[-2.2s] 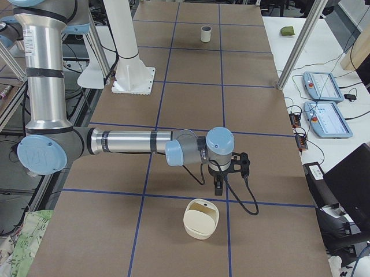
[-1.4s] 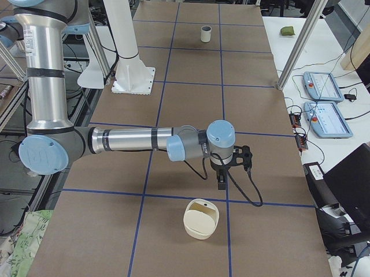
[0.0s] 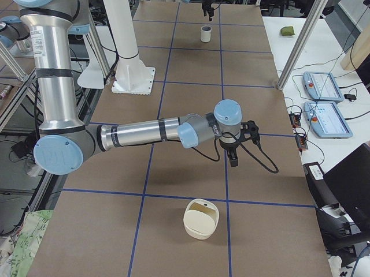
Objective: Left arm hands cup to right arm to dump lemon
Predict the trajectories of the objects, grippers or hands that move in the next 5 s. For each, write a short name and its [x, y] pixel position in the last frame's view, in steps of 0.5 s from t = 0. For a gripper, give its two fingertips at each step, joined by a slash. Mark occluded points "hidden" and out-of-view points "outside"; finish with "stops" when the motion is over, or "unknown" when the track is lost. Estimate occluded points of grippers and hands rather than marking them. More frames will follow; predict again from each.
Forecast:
white mug: [206, 34] [206, 34] [206, 34] [206, 34] [206, 34] [210, 31] [215, 30] [226, 33] [231, 41] [228, 47] [222, 53]
robot's left gripper: [203, 22]/[208, 26] [199, 27]/[204, 31] [199, 29]/[203, 33] [200, 31]/[203, 34] [201, 34]/[202, 35] [202, 32]/[202, 32] [209, 30]/[210, 30] [220, 33]/[221, 33] [226, 40]/[226, 40] [223, 49]/[223, 49] [216, 54]/[216, 55]
robot's right gripper: [228, 145]/[233, 163] [228, 141]/[233, 160] [228, 139]/[233, 158] [228, 139]/[233, 158] [229, 137]/[234, 155] [231, 132]/[238, 150] [237, 114]/[246, 130] [238, 86]/[249, 97] [221, 70]/[231, 78] [207, 61]/[216, 69] [204, 59]/[214, 66]

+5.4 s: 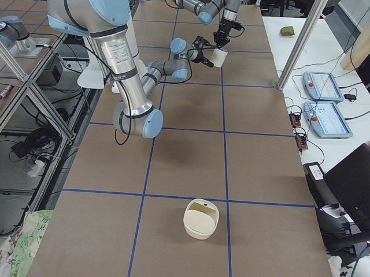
white mug: [219, 58] [218, 58] [217, 58] [216, 58] [215, 58] [213, 59] [211, 59] stops
robot's left gripper: [214, 56]/[214, 56] [213, 56]/[213, 56] [212, 57]/[212, 57] [211, 56]/[211, 57] [210, 56]/[210, 56] [208, 57]/[208, 57] [206, 57]/[207, 57] stops

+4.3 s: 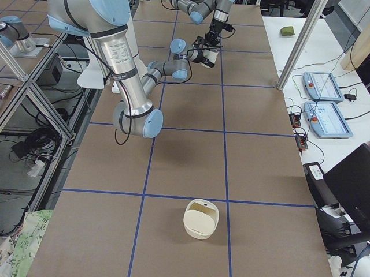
white mug: [210, 58] [210, 59] [210, 59] [213, 64] [215, 69] [221, 96] [218, 120] [211, 143] [205, 164] [204, 170] [203, 177]
yellow-green lemon: hidden hidden hidden hidden hidden hidden hidden hidden [201, 166] [200, 172] [200, 178]
robot's left gripper: [204, 56]/[205, 57] [204, 57]/[204, 57] [202, 55]/[205, 57] [202, 50]/[209, 54] [210, 45]/[218, 49] [212, 45]/[220, 49] [215, 44]/[223, 48] [221, 40]/[227, 44] [223, 33]/[225, 37] [220, 30]/[220, 35] [220, 29]/[220, 35]
robot's right gripper: [204, 59]/[214, 66] [204, 59]/[214, 66] [205, 60]/[213, 66] [205, 60]/[214, 66] [211, 71]/[218, 79] [218, 97]/[223, 107] [213, 122]/[217, 136] [205, 148]/[207, 166] [200, 157]/[199, 176] [200, 161]/[196, 180] [201, 166]/[196, 184]

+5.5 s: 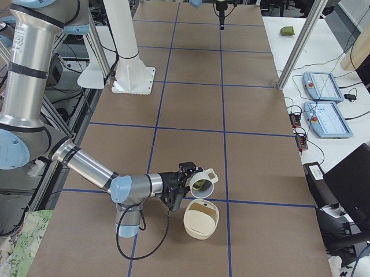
white mug: [202, 183] [205, 183] [208, 182] [210, 180] [211, 178] [210, 178] [208, 178] [207, 181] stops
robot's right gripper: [202, 170]/[197, 186] [203, 174]/[197, 189] [210, 171]/[202, 184] [215, 169]/[206, 178] [218, 169]/[207, 174] [216, 168]/[205, 170] [215, 172]/[205, 172] [213, 176]/[204, 176] [212, 177]/[203, 175] stops

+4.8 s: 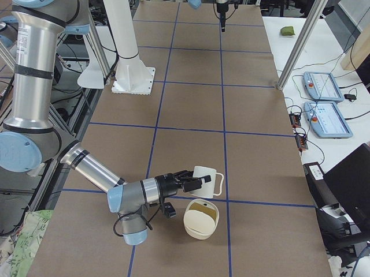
white mug: [204, 182] [206, 179] [208, 177] [208, 174] [206, 169] [209, 164] [223, 159] [237, 153] [248, 143] [252, 120] [242, 102]
robot's left gripper: [221, 31]/[221, 37] [221, 30]/[221, 37] [221, 30]/[221, 36] [221, 30]/[221, 36] [221, 30]/[221, 36] [221, 30]/[220, 36] [220, 30]/[220, 36] [220, 31]/[220, 37] [218, 33]/[219, 39] [217, 38]/[218, 44] [220, 44]/[223, 47]
robot's right gripper: [211, 177]/[202, 172] [212, 177]/[203, 172] [213, 173]/[205, 170] [214, 166]/[206, 170] [208, 156]/[204, 169] [199, 155]/[200, 173] [207, 148]/[210, 168] [227, 148]/[232, 167] [246, 144]/[255, 159] [246, 120]/[255, 129] [235, 86]/[241, 93]

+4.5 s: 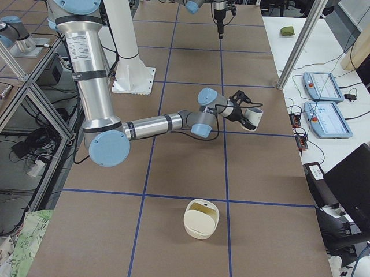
white mug: [253, 119] [241, 101] [230, 83] [219, 64] stops
robot's left gripper: [217, 38]/[218, 44] [220, 44]/[223, 47] [215, 44]/[221, 44] [215, 44]/[223, 44] [217, 50]/[225, 50] [212, 55]/[219, 56] [210, 58]/[216, 59] [211, 59]/[216, 60] stops
robot's right gripper: [246, 118]/[254, 126] [234, 84]/[240, 91] [221, 69]/[226, 75] [216, 67]/[221, 72] stops

